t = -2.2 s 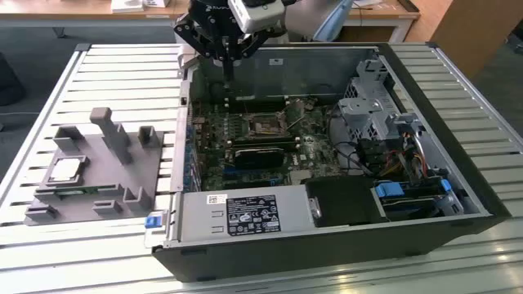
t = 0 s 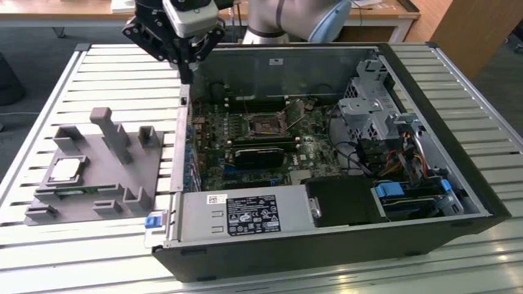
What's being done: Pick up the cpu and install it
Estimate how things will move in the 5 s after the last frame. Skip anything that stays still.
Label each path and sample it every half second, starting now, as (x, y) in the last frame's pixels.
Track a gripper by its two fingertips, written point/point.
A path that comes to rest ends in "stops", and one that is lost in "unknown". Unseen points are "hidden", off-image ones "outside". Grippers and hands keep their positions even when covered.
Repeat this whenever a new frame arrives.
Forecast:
gripper: (188, 90)/(186, 90) (176, 91)/(174, 91) (165, 92)/(164, 92) (155, 93)/(154, 93) (145, 93)/(144, 93) (137, 94)/(135, 94) (129, 95)/(127, 95) (121, 96)/(119, 96) (113, 97)/(112, 97) (104, 98)/(103, 98) (95, 99)/(94, 99)

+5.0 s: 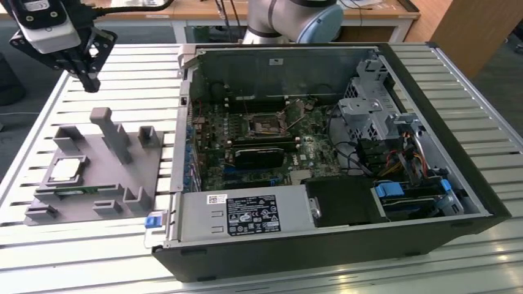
gripper: (95, 99)/(94, 99) (85, 100)/(83, 100) (74, 100)/(73, 100) (65, 103)/(64, 103) (61, 110)/(59, 110) (57, 117)/(56, 117) (50, 119)/(49, 119) (41, 119)/(39, 119) (32, 120)/(31, 120) (26, 121)/(25, 121) (25, 122)/(23, 122)

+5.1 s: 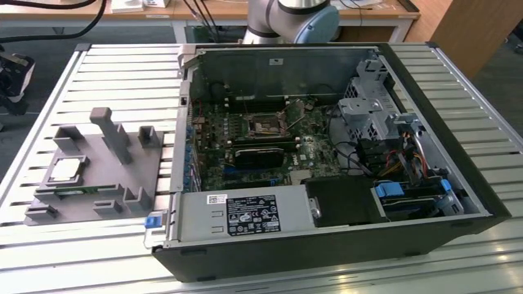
gripper: (25, 122)/(23, 122) (26, 124)/(25, 124) (29, 126)/(28, 126) (32, 129)/(31, 129) (35, 132)/(33, 132) (44, 134)/(27, 133) (51, 135)/(23, 135) (56, 136)/(19, 136) (58, 139)/(22, 139) (62, 142)/(23, 142) (68, 144)/(20, 144)

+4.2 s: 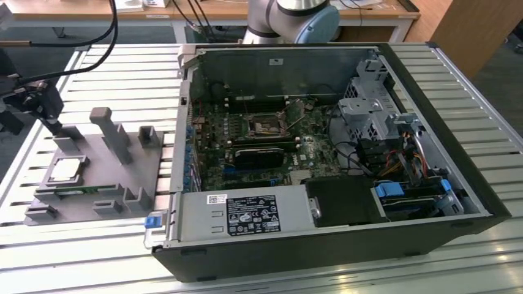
gripper: (59, 140)/(23, 140) (64, 143)/(22, 143) (69, 146)/(21, 146) (72, 149)/(25, 149) (73, 151)/(27, 151) (74, 151)/(27, 151) (74, 152)/(28, 152) (75, 153)/(29, 153) (76, 155)/(30, 155) (78, 157)/(32, 158) (78, 160)/(33, 160)

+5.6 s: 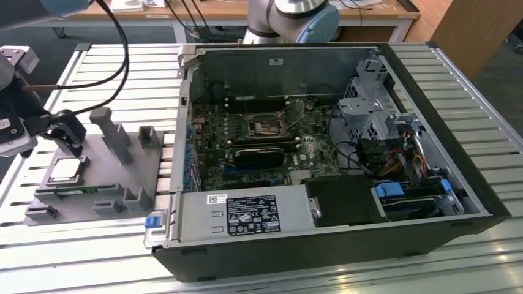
gripper: (80, 161)/(34, 163) (81, 163)/(36, 164) (81, 165)/(40, 167) (82, 167)/(41, 169) (83, 169)/(43, 171) (84, 170)/(44, 172) (85, 171)/(45, 173) (85, 172)/(46, 174) stops

